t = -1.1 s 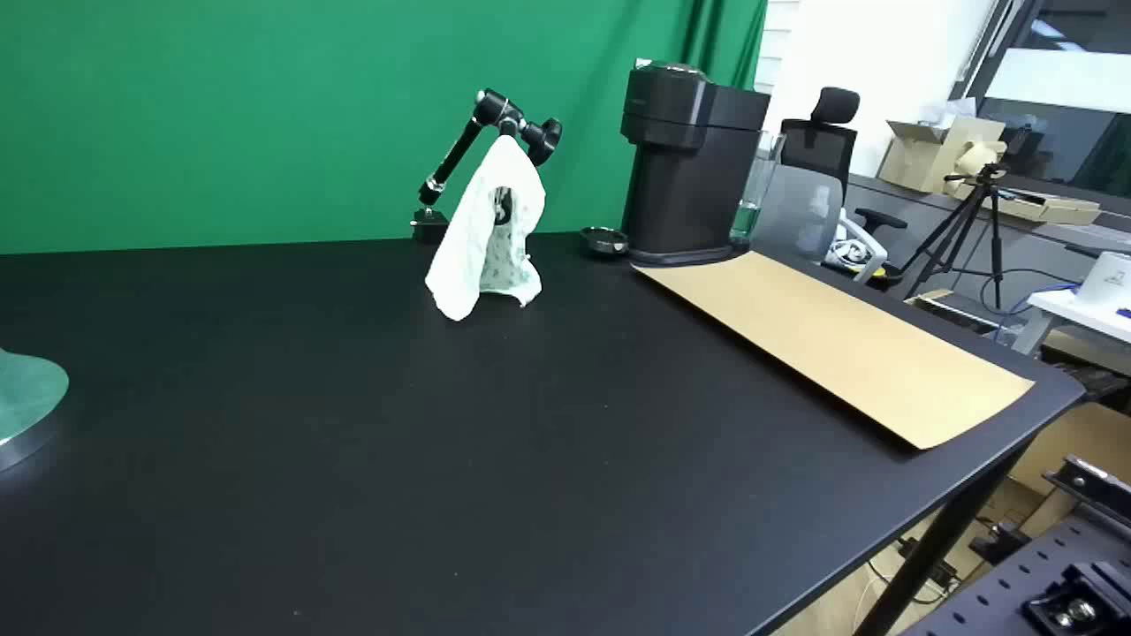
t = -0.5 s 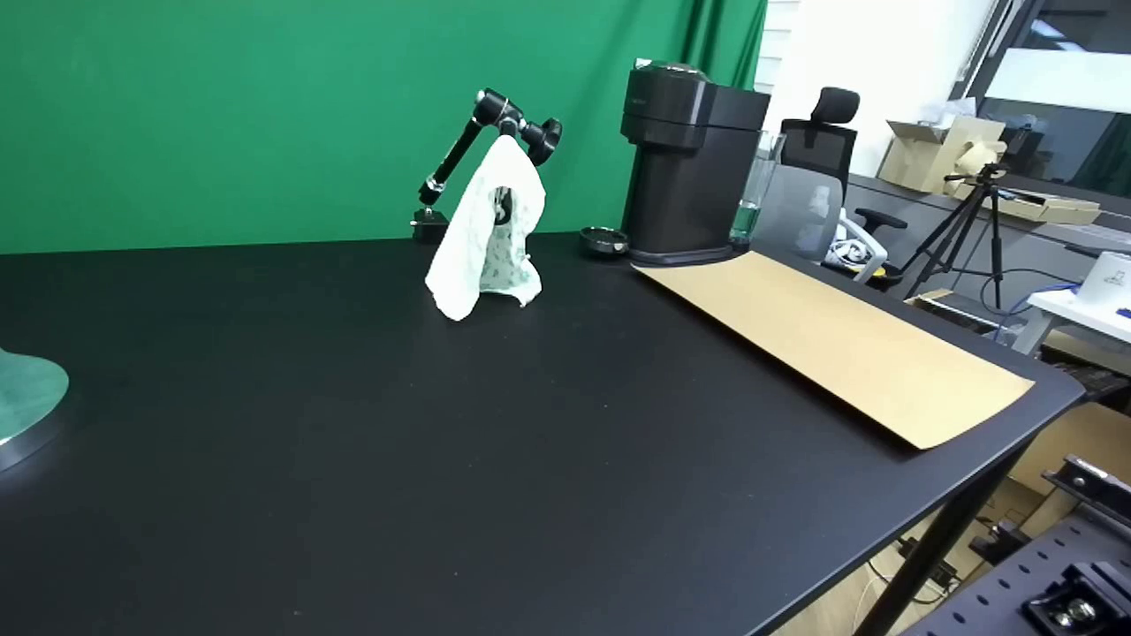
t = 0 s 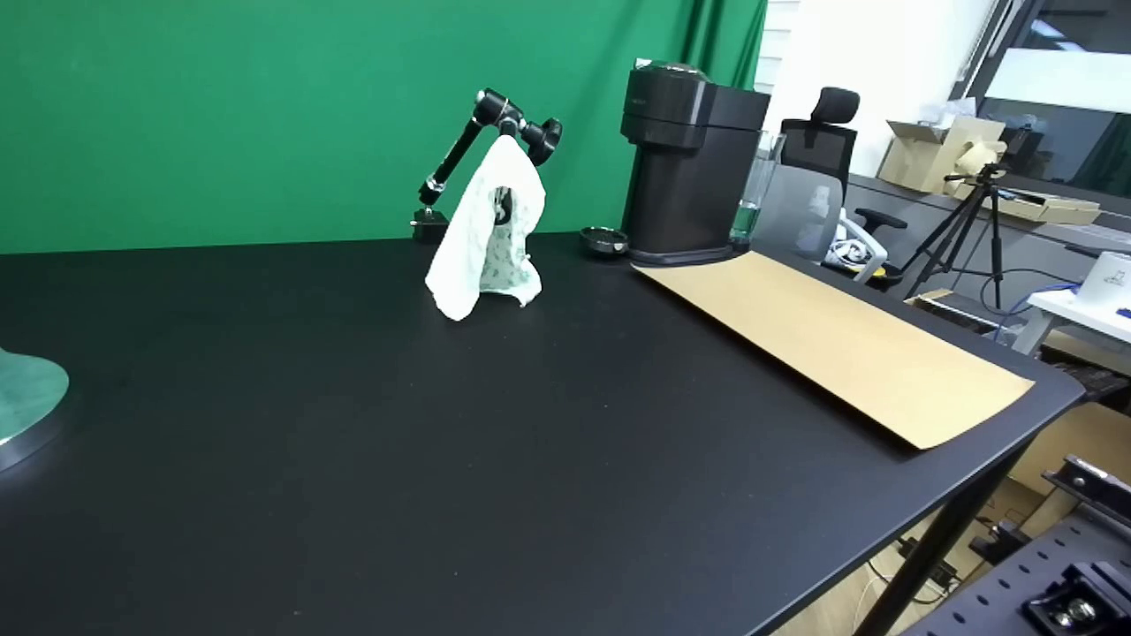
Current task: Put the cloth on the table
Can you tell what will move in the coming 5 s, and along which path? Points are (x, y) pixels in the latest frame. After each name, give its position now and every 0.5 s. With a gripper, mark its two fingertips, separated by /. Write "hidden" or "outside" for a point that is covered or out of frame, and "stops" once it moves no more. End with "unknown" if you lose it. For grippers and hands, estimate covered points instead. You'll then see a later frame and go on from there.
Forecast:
black two-finger gripper: outside outside (681, 1)/(760, 30) (580, 12)/(660, 51) (547, 47)/(630, 80) (521, 87)/(604, 113) (498, 119)/(577, 142) (490, 140)/(553, 158) (500, 148)/(534, 159) (510, 157)/(517, 162) (532, 182)/(539, 186)

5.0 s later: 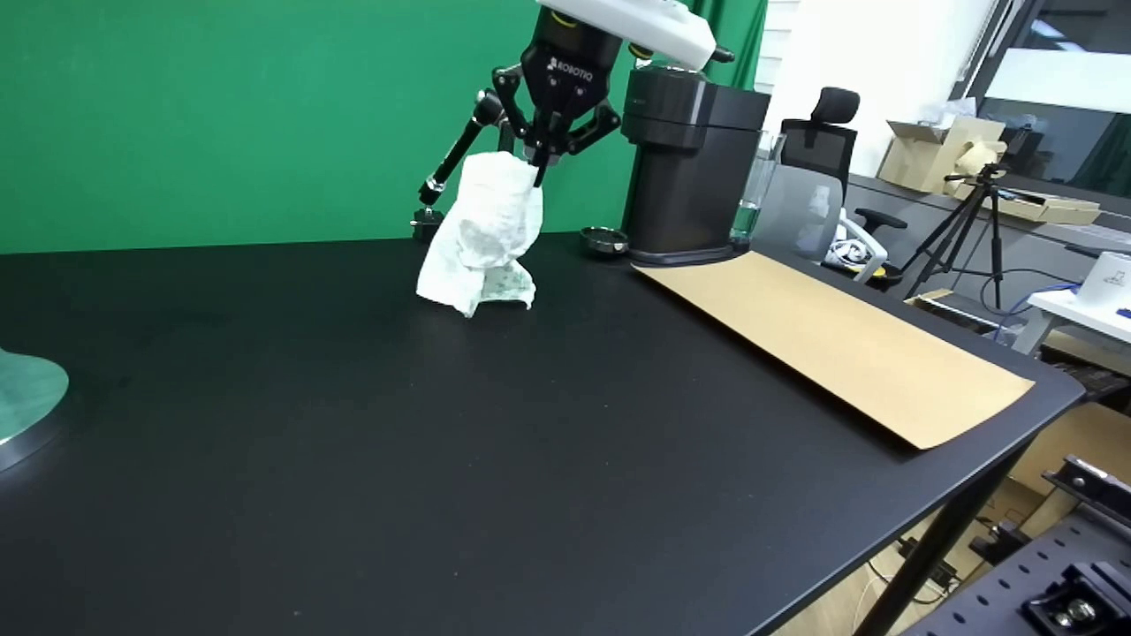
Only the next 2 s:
white cloth with green pattern: (482, 237) (520, 238) (557, 240) (594, 262) (618, 323)
black two-finger gripper: (532, 182)/(539, 186) (583, 198)/(591, 202) (635, 215)/(644, 218) (667, 230)/(677, 234) (655, 241)/(684, 252)

